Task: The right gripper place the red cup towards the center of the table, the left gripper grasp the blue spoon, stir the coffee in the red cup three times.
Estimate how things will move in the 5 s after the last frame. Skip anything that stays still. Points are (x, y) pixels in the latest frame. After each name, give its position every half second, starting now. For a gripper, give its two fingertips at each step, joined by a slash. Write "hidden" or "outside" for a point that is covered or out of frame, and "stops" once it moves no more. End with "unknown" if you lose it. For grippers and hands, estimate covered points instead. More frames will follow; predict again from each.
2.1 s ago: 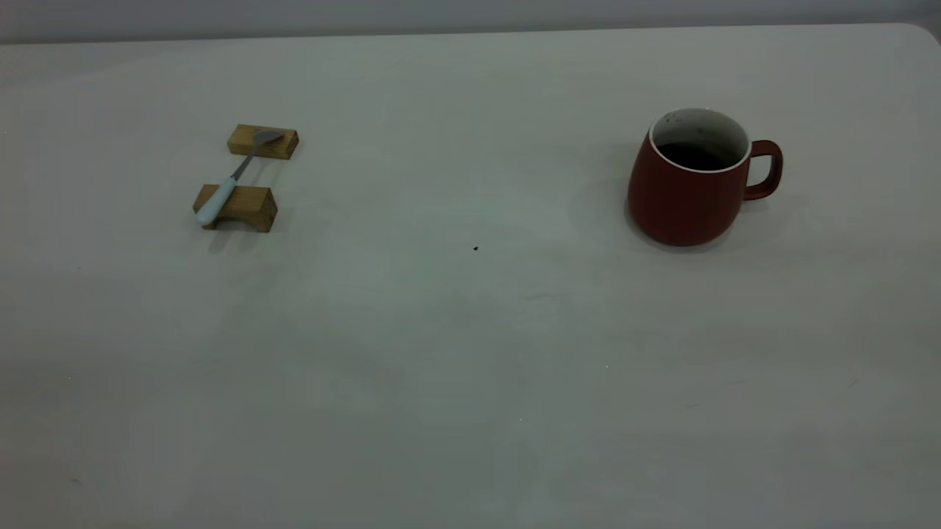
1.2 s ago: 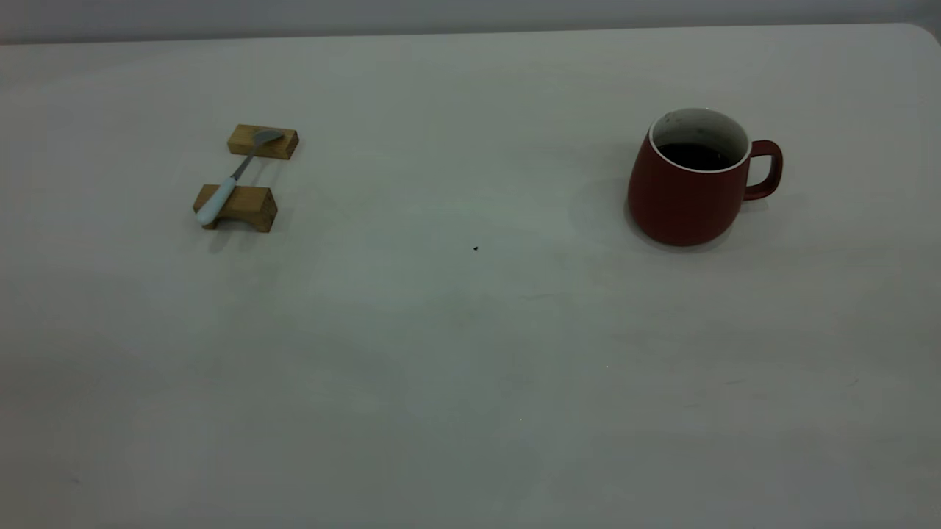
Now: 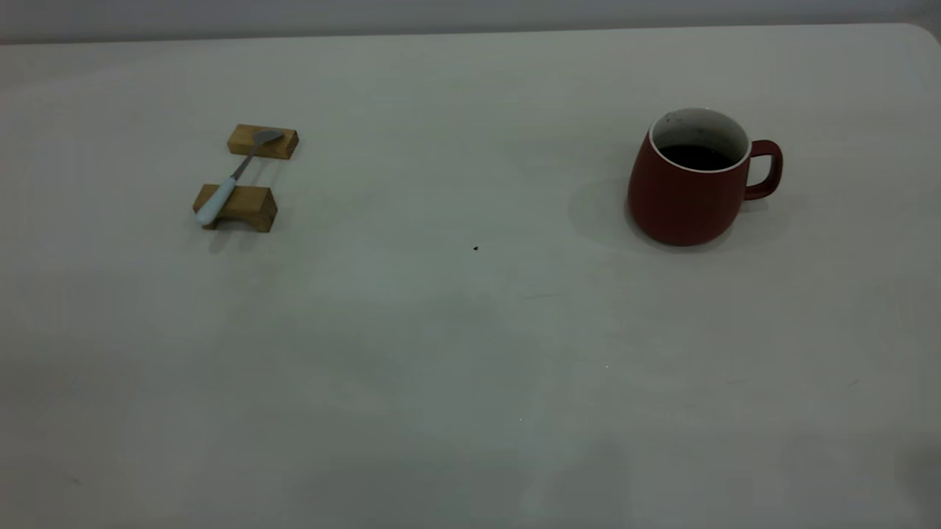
red cup: (695, 176) (695, 176) (695, 176) (695, 176) (682, 178) (624, 183) (567, 188) (534, 190) (506, 186) (490, 185) (487, 185)
robot's right gripper: outside outside (862, 125)/(872, 73) (808, 149)/(806, 93) (761, 186)/(757, 133) (745, 178)/(744, 163) (644, 189)/(644, 173) (593, 187)/(594, 171) (552, 182)/(556, 167) (536, 194)/(542, 180) (523, 208)/(548, 158)

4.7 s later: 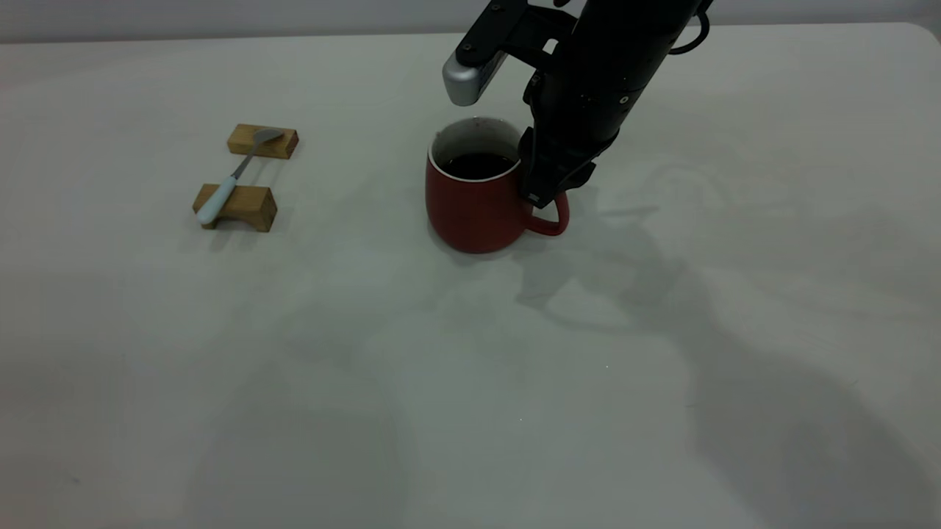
robot's left gripper: outside outside outside outside outside outside outside outside outside (123, 155)/(194, 160) (169, 218)/(231, 224)
robot's right gripper: (532, 197)/(541, 178) (536, 133)/(568, 83) outside outside outside outside outside outside stops

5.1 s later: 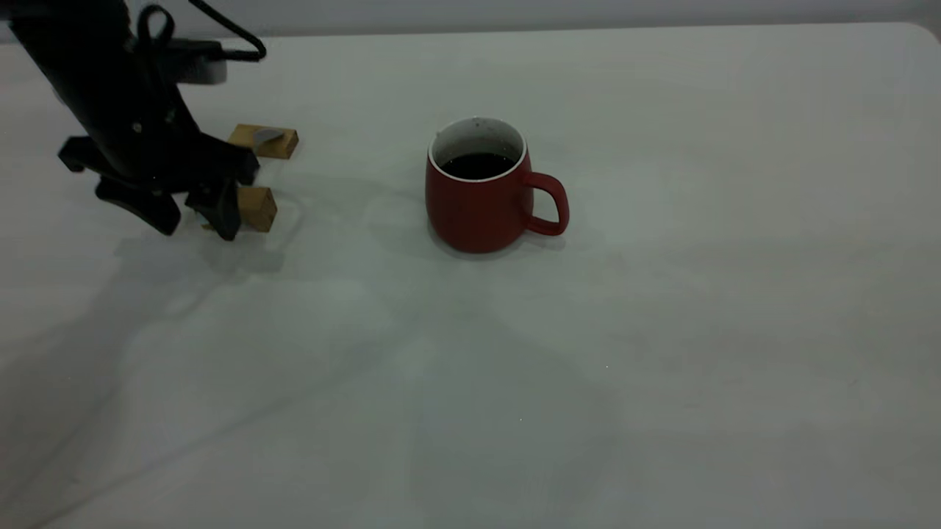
blue-handled spoon: (235, 178) (240, 175) (326, 132) (411, 90) (461, 76) (473, 93) (485, 111) (470, 123) (487, 119) (464, 124) (478, 147)
robot's left gripper: (174, 224)/(235, 230) (208, 224)/(225, 226) (335, 25)/(350, 5) outside (488, 42)/(486, 29) (513, 77)/(510, 66) (502, 74)/(500, 59) (497, 94)/(497, 80) (510, 84)/(510, 69) (494, 93)/(495, 77) (503, 120)/(505, 96)

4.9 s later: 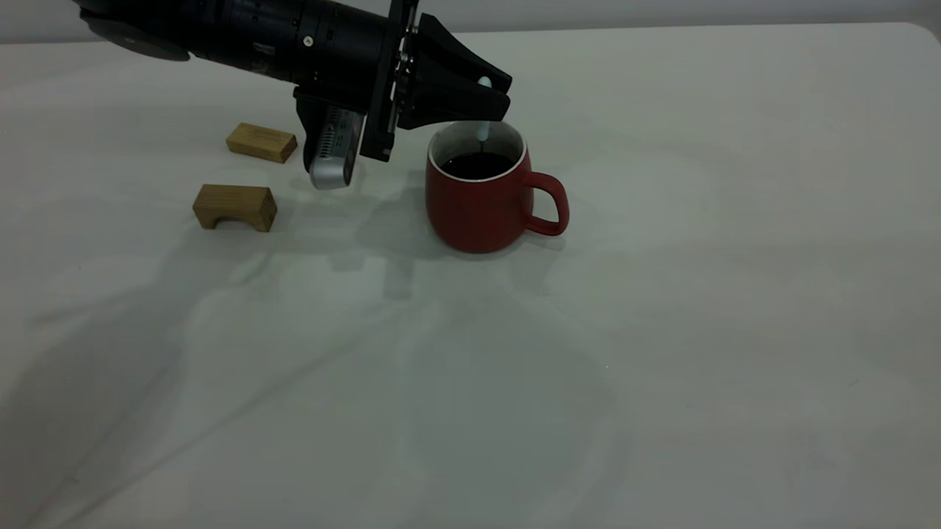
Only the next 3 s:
blue-handled spoon: (482, 138) (465, 173) stops
robot's left gripper: (507, 108)/(508, 92) (472, 137)/(491, 93) outside outside outside outside outside

